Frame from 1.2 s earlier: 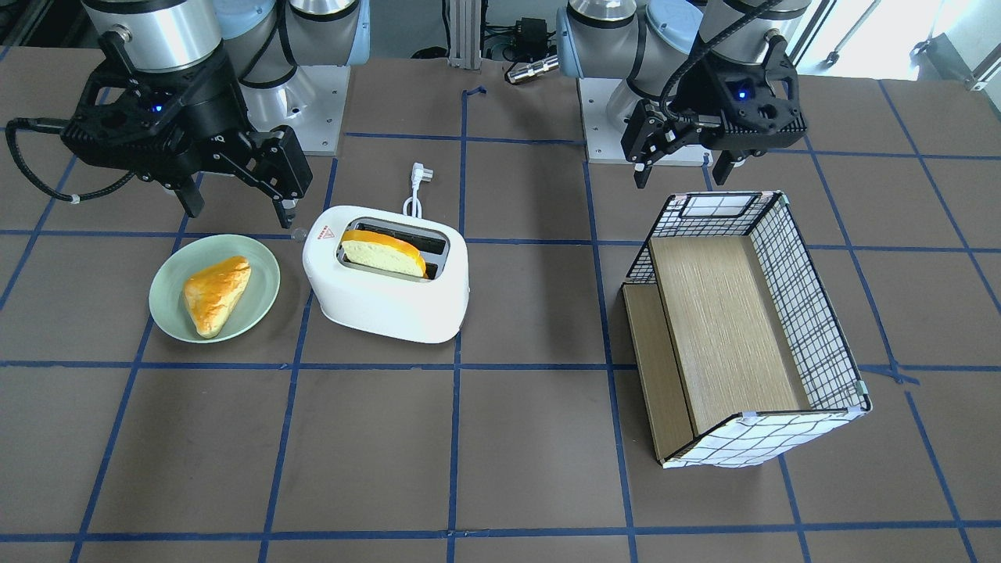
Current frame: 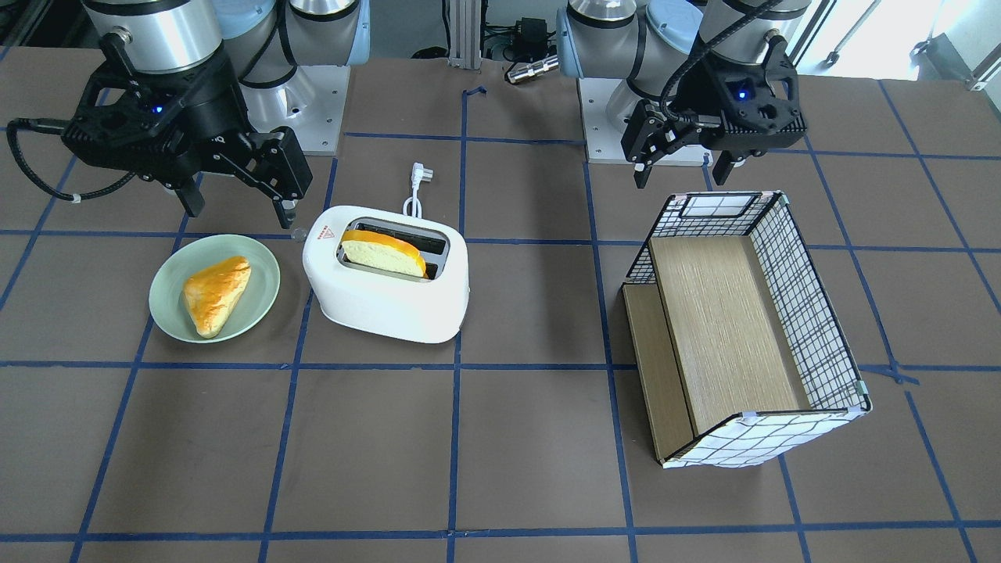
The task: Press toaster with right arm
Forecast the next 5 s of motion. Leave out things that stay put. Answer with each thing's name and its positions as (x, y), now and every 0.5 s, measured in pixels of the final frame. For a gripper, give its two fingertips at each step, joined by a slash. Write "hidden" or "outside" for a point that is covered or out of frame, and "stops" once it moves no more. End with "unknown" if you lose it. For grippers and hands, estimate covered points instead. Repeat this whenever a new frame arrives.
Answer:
robot's right gripper: (287, 224)/(203, 213) (278, 226)/(216, 218) (266, 210)/(265, 210) (258, 200)/(258, 200) (277, 199)/(277, 199) (290, 207)/(290, 207) (300, 221)/(300, 221) (303, 230)/(303, 230) (306, 236)/(306, 236) (306, 243)/(306, 243) (305, 251)/(305, 251)

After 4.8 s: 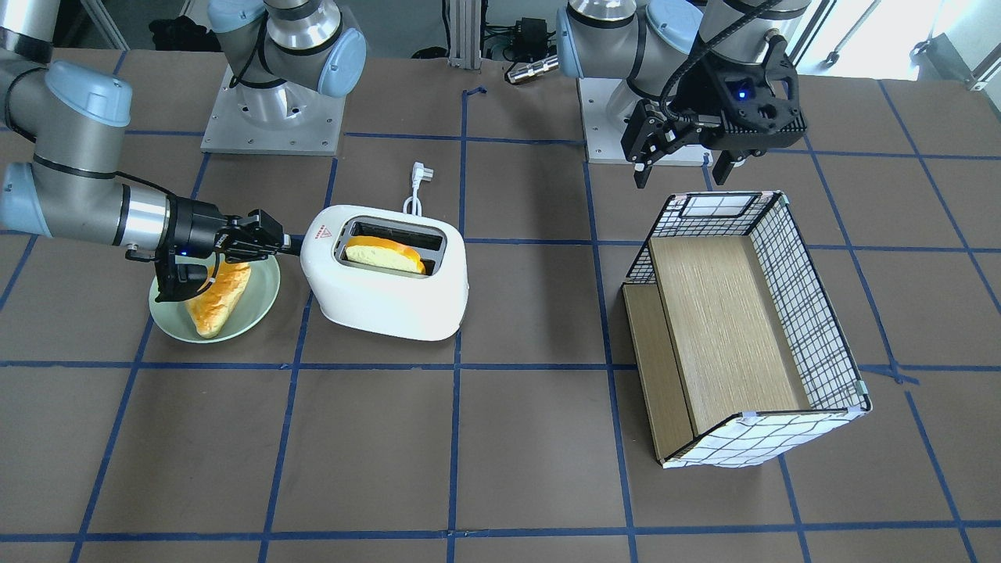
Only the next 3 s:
robot's right gripper: (305, 248)/(305, 248) (306, 253)/(306, 253) (299, 253)/(299, 253) (240, 243)/(240, 243) (190, 215)/(190, 215) (236, 202)/(193, 201) (285, 196)/(197, 196)

